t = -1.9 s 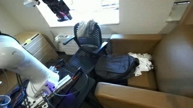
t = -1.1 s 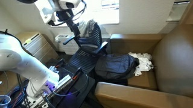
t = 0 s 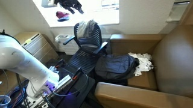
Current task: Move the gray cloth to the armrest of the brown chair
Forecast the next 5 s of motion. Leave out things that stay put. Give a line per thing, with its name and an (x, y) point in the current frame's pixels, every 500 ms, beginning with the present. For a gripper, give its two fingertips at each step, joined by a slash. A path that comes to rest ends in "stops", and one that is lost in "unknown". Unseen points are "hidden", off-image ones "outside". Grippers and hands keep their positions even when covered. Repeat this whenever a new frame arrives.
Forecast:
gripper: (83, 13)/(75, 13) (80, 15)/(72, 15) (69, 17)/(60, 17) (68, 20)/(60, 19) (66, 34)/(59, 31) (78, 44)/(73, 43) (81, 35)/(76, 35) (81, 30)/(76, 30) (84, 29)/(79, 30) (82, 32)/(79, 31) (89, 33)/(89, 33)

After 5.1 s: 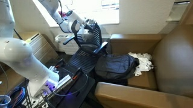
gray cloth: (88, 30) (87, 30) (87, 30) (87, 30) (87, 30) (87, 29) (88, 29) (90, 28) (97, 31) (104, 35) (106, 43)
gripper: (93, 32)/(93, 32) (107, 12)/(106, 12) (92, 23)/(88, 23) (91, 27)/(84, 27) (91, 28)/(85, 28) (89, 30)/(85, 30) (85, 31)/(84, 31) (89, 22)/(88, 22) (89, 15)/(89, 15) (98, 20)/(98, 20) (105, 34)/(105, 34)

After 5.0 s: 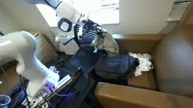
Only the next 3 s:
gray cloth: (106, 43) (114, 51) (120, 72) (134, 77) (150, 81) (176, 89) (172, 99)
gripper: (105, 34)/(105, 34) (114, 43)/(113, 43) (118, 60)/(119, 60) (145, 66)/(145, 65) (149, 64)/(149, 64) outside outside

